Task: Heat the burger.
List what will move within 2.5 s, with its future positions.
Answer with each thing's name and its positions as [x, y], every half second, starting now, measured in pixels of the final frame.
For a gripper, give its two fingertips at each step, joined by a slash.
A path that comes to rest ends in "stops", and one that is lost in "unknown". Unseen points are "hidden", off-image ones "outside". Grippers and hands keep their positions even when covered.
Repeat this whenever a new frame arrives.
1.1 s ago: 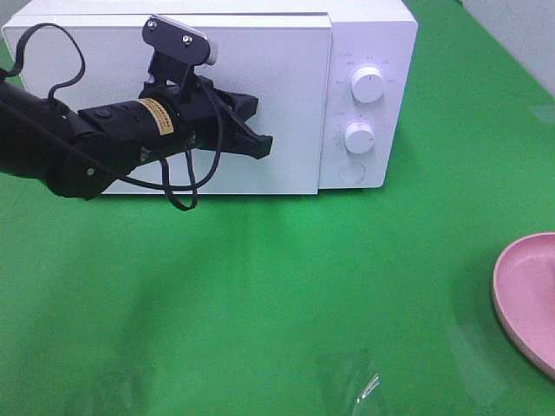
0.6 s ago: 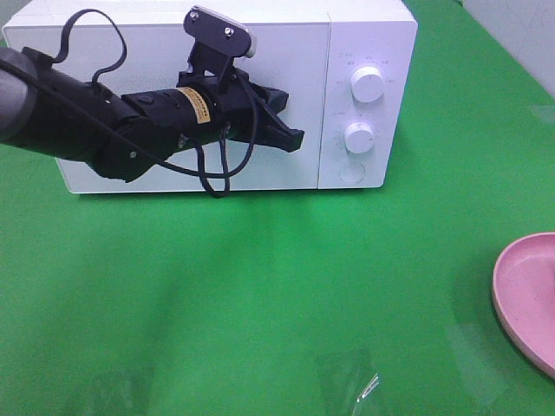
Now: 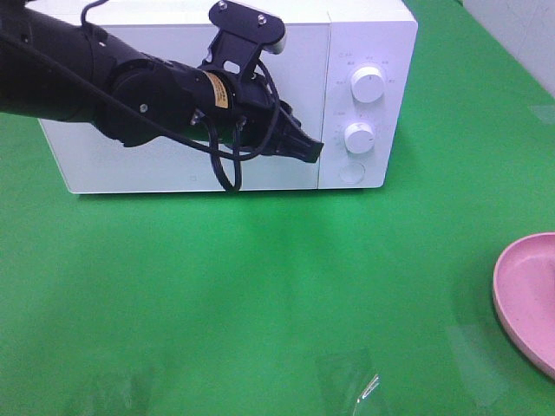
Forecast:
black robot gripper: [319, 153]/[297, 124] [283, 234]/[300, 194] [142, 250]/[164, 190] outside outside outside

